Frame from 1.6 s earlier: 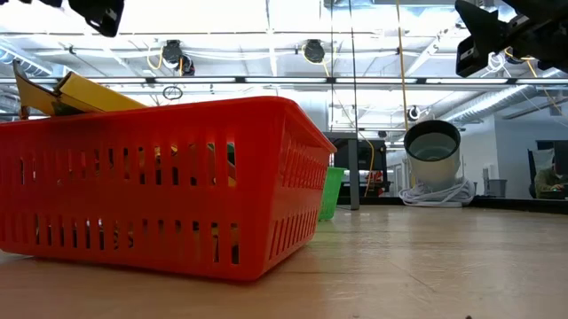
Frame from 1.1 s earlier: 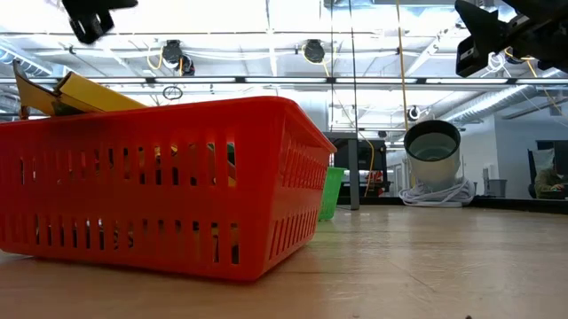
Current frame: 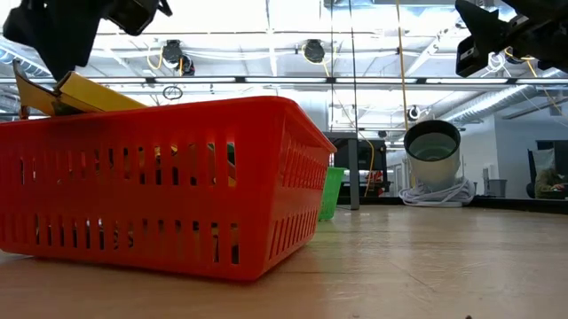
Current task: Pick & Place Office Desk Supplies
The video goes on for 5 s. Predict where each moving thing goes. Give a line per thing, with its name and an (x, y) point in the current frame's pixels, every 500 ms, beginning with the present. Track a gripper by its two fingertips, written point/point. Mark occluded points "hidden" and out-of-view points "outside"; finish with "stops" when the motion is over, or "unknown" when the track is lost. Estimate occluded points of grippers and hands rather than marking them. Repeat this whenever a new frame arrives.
small black item: hidden hidden hidden hidden hidden hidden (170, 68) (260, 97) hidden hidden hidden
robot's left gripper: (63, 84)/(77, 68) (39, 163)/(56, 152) (28, 191)/(46, 185) (23, 216)/(41, 213) (23, 231)/(32, 230) (45, 183)/(46, 182) (157, 82)/(158, 81) (248, 110)/(248, 110) (253, 152)/(254, 151) (251, 167)/(254, 166) (248, 165)/(260, 161)

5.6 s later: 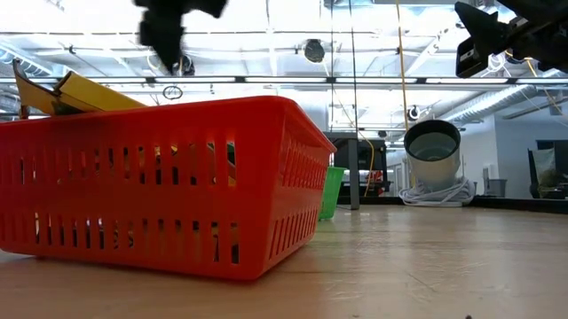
robot's left gripper: (176, 78)/(180, 67) (81, 110)/(74, 95) (22, 174)/outside (53, 195)/(28, 190) (51, 212)/(25, 212) (60, 225)/(44, 228) (53, 227)/(47, 230) outside (12, 161)/(12, 161) (160, 74)/(160, 74) (253, 106)/(253, 105)

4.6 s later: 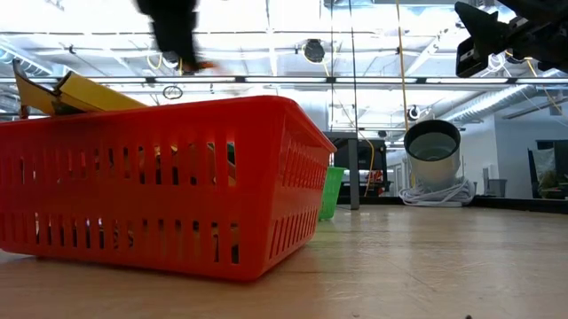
robot's left gripper: (192, 73)/(192, 72) (252, 115)/(252, 115) (253, 159)/(253, 159) (261, 170)/(263, 169) (246, 122)/(252, 112) (229, 97)/(231, 87) (194, 75)/(191, 63) (123, 119)/(119, 97) (104, 161)/(111, 152) (87, 207)/(105, 201) (96, 208)/(115, 205)

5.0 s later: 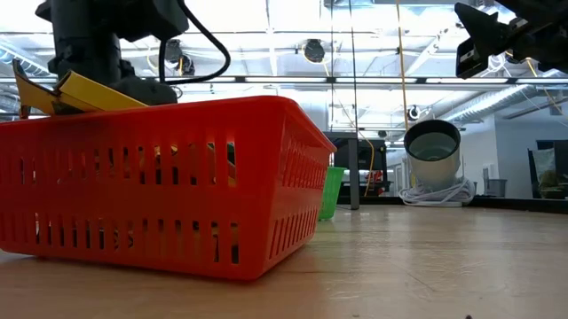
robot's left gripper: (96, 208)/(115, 205) (96, 211)/(115, 210) (99, 225)/(119, 224) (98, 232)/(102, 232) (76, 176)/(77, 176) (118, 94)/(119, 94) (237, 39)/(237, 38) (260, 112)/(260, 112) (256, 157)/(257, 156) (252, 166)/(262, 159) (270, 147)/(282, 135)

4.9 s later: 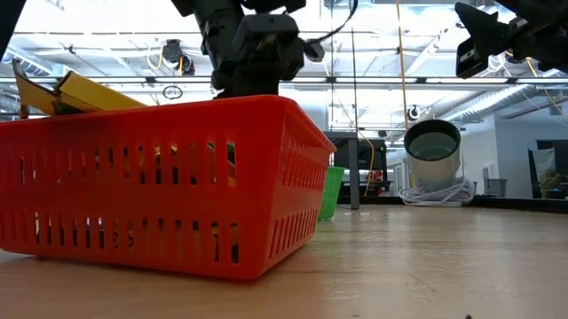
red plastic basket: (158, 186) (158, 186) (158, 186) (158, 186) (160, 186) (164, 186) (169, 185) (169, 185) (169, 185) (179, 184) (185, 183)
robot's left gripper: (265, 154)/(278, 141) (277, 125)/(289, 112) (217, 70)/(225, 42) (128, 93)/(137, 81) (112, 145)/(136, 144) (104, 200)/(132, 202) (115, 197)/(143, 202) (120, 199)/(148, 202) (124, 197)/(150, 199) (106, 213)/(143, 220) (97, 223)/(139, 235)

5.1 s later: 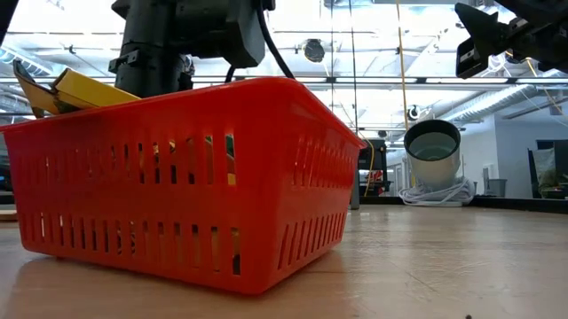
robot's left gripper: (97, 224)/(138, 236) (91, 225)/(132, 236) (103, 229)/(133, 236) (114, 232)/(124, 234) (122, 230)/(122, 230) (121, 188)/(121, 188) (125, 101)/(125, 101) (207, 78)/(207, 78) (255, 123)/(255, 123) (265, 144)/(268, 143) (254, 144)/(271, 132)

